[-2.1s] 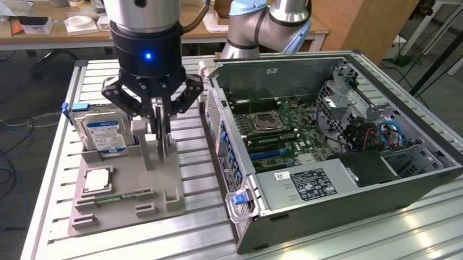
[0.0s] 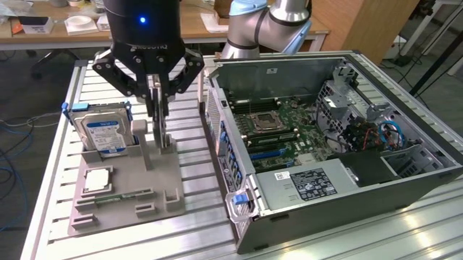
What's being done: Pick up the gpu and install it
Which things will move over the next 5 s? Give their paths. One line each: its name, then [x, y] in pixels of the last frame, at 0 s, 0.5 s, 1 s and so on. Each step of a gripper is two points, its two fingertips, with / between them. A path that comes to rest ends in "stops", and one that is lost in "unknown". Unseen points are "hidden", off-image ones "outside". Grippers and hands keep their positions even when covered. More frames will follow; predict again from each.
graphics card: [158, 112] [158, 109] [157, 107] [159, 105] [167, 104] [175, 103] [181, 103] [187, 102] [195, 101] [203, 100] [210, 100]
gripper: [165, 114]/[153, 115] [164, 111]/[153, 112] [164, 108]/[152, 109] [165, 108]/[154, 109] [173, 107]/[162, 108] [180, 106]/[169, 107] [186, 106]/[175, 106] [192, 105]/[181, 106] [200, 104]/[189, 105] [207, 103]/[197, 104] [215, 102]/[204, 103]

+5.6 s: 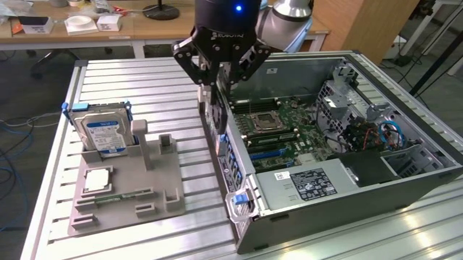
graphics card: [219, 99] [226, 99] [232, 98] [237, 98] [242, 97] [246, 97] [250, 96] [254, 96] [258, 95] [261, 94] [265, 93]
gripper: [223, 101]/[213, 102] [229, 101]/[219, 102] [235, 100]/[225, 101] [240, 99]/[230, 101] [245, 99]/[235, 100] [249, 98]/[240, 100] [254, 98]/[244, 99] [258, 97]/[249, 99] [262, 97]/[253, 98] [266, 96]/[258, 98] [271, 96]/[262, 97]

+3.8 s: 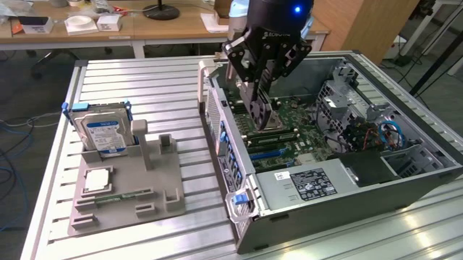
graphics card: [256, 95] [260, 95] [263, 94] [267, 93] [271, 92] [274, 91] [279, 90] [285, 89] [289, 88] [291, 88] [294, 87]
gripper: [261, 97]/[252, 98] [265, 97]/[256, 98] [269, 96]/[260, 97] [273, 96]/[265, 97] [277, 95]/[269, 97] [281, 95]/[273, 96] [285, 94]/[277, 96] [293, 93]/[285, 95] [297, 93]/[289, 94] stops

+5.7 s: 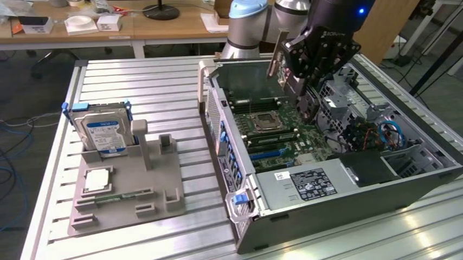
graphics card: [298, 87] [304, 86] [309, 85] [315, 84] stops
gripper: [307, 92]/[299, 93] [313, 91]/[306, 92] [319, 91]/[311, 92] [324, 90]/[317, 91] [330, 89]/[323, 90] stops

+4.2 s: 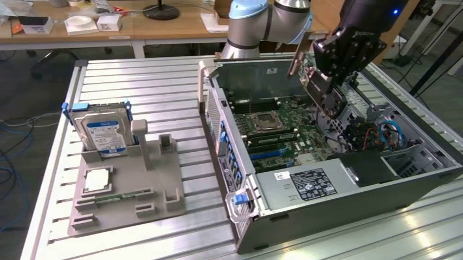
graphics card: [320, 84] [319, 84] [318, 84] [317, 84] [316, 84] [315, 84] [314, 84] [313, 84] stops

